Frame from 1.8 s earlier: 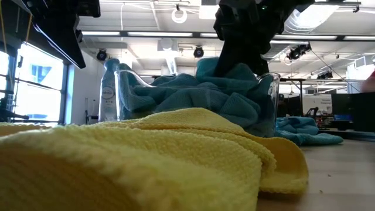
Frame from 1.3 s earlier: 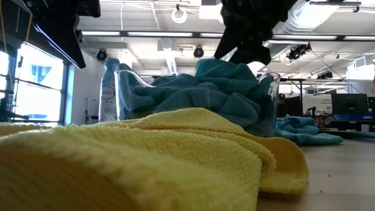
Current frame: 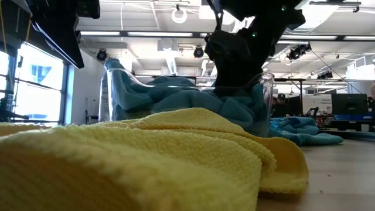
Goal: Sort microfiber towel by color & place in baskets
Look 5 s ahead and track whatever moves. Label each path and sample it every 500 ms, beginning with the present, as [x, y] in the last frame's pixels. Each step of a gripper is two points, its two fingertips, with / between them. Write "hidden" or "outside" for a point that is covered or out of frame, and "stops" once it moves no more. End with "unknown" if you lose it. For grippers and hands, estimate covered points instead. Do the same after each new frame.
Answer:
teal microfiber towel: [224, 102] [223, 93] stops
blue-teal microfiber towel: [291, 127] [291, 127] [291, 127] [291, 127] [291, 127] [291, 127] [291, 127] [285, 112] [279, 97] [262, 78] [237, 56]
robot's left gripper: [85, 67]/[84, 64] [85, 67]/[84, 64] [80, 67]/[80, 63] [80, 66]/[80, 62] [97, 61]/[99, 57] [102, 65]/[105, 62] [102, 69]/[105, 66] [101, 76]/[104, 73] stops
robot's right gripper: [212, 110]/[217, 114] [211, 78]/[216, 85] [248, 75]/[255, 81] [290, 83]/[295, 87] [274, 77]/[280, 79] [278, 107]/[289, 108] [288, 129]/[297, 128] [292, 118]/[292, 118] [289, 79]/[289, 79] [272, 2]/[272, 2] outside

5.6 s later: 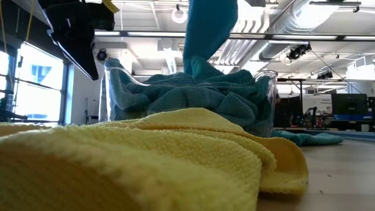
clear plastic bin: [191, 109] [191, 109] [191, 109] [191, 109] [191, 109] [190, 109] [186, 109] [183, 109] stops
teal microfiber towel: [223, 93] [223, 93] [223, 93] [223, 96] [223, 100] [222, 102] [219, 101] stops
blue-teal microfiber towel: [208, 29] [202, 39] [196, 50] [193, 64] [190, 79] [188, 86] [185, 82] [183, 77] stops
robot's left gripper: [99, 79]/[99, 77] [96, 80]/[96, 79] [93, 81]/[93, 80] [81, 80]/[80, 78] [69, 62]/[68, 60] [64, 59]/[63, 55] stops
robot's right gripper: outside outside outside [187, 67]/[187, 67] [175, 97]/[175, 97] [163, 125]/[163, 125] [150, 106]/[156, 108] [176, 50]/[184, 53] [197, 68]/[197, 68] [191, 79]/[191, 79] [194, 62]/[194, 62]

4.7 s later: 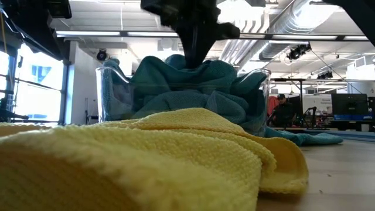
blue-teal microfiber towel: [183, 77] [183, 77] [183, 77] [183, 77] [183, 77] [183, 79] [182, 84] [182, 88] [177, 84] [175, 80] [175, 80]
robot's left gripper: [63, 59]/[61, 55] [63, 59]/[61, 55] [62, 59]/[61, 56] [62, 59]/[61, 55] [63, 59]/[62, 56] [63, 59]/[62, 56] [65, 59]/[63, 56] [58, 62]/[56, 60] stops
robot's right gripper: [193, 74]/[193, 74] [195, 62]/[195, 62] [206, 49]/[206, 49] [209, 0]/[209, 0] [265, 27]/[265, 27] [258, 29]/[258, 29] [199, 55]/[199, 55] [189, 109]/[189, 109] [184, 116]/[184, 116] [179, 68]/[179, 68] [216, 57]/[216, 57]

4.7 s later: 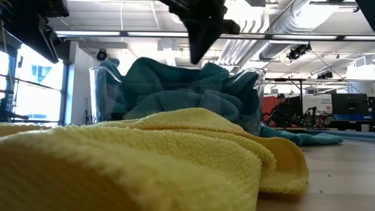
teal microfiber towel: [296, 138] [296, 138] [296, 138] [296, 138] [296, 138] [299, 132] [303, 124] [254, 49] [197, 11] [164, 28] [145, 57]
robot's left gripper: [58, 63]/[55, 60] [59, 62]/[56, 60] [65, 58]/[62, 55] [80, 60]/[79, 57] [79, 62]/[79, 59] [78, 63]/[77, 61] [60, 68]/[58, 67] [59, 52]/[56, 49] [53, 61]/[49, 59] stops
robot's right gripper: [192, 64]/[192, 64] [241, 53]/[241, 53] [302, 86]/[302, 86] [319, 106]/[319, 106] [302, 115]/[307, 116] [319, 150]/[324, 150] [326, 126]/[326, 126] [276, 9]/[277, 9] outside outside [165, 34]/[165, 34]

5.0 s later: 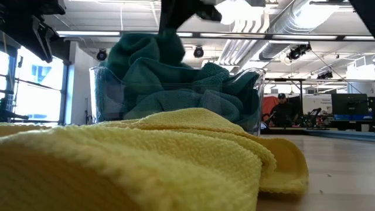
blue-teal microfiber towel: [175, 80] [173, 86] [172, 91] [172, 88] [172, 85] stops
teal microfiber towel: [145, 57] [138, 81] [135, 89] [134, 86] [134, 84] stops
robot's left gripper: [52, 62]/[49, 60] [52, 62]/[49, 60] [52, 62]/[49, 60] [50, 62]/[47, 60] [53, 58]/[50, 56] [57, 49]/[54, 44] outside outside outside [110, 7]/outside [146, 49]/[147, 34]
robot's right gripper: [165, 34]/[165, 34] [147, 97]/[147, 97] [142, 121]/[144, 122] [137, 99]/[146, 102] [150, 36]/[157, 41] [212, 16]/[216, 19] outside outside outside outside outside/[372, 41]

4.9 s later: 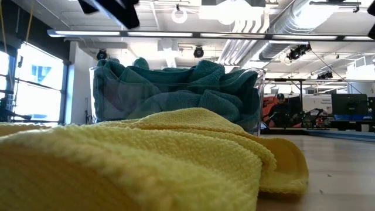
yellow microfiber towel: [144, 164] [144, 165] [142, 163] [158, 98] [185, 10] [185, 19] hidden hidden hidden hidden hidden
robot's left gripper: [142, 28]/[142, 12] [142, 129]/[140, 132] [128, 172]/[126, 175] [139, 44]/[139, 44] outside [181, 33]/[181, 33] [191, 76]/[191, 76] [195, 102]/[195, 102] [198, 120]/[198, 120] [199, 117]/[201, 117] [200, 97]/[201, 96]
robot's right gripper: outside outside outside outside [368, 32]/[359, 44] [319, 65]/[322, 72] [286, 76]/[294, 81] [275, 76]/[283, 82] [275, 76]/[283, 82] [275, 77]/[283, 82] [282, 77]/[290, 82]

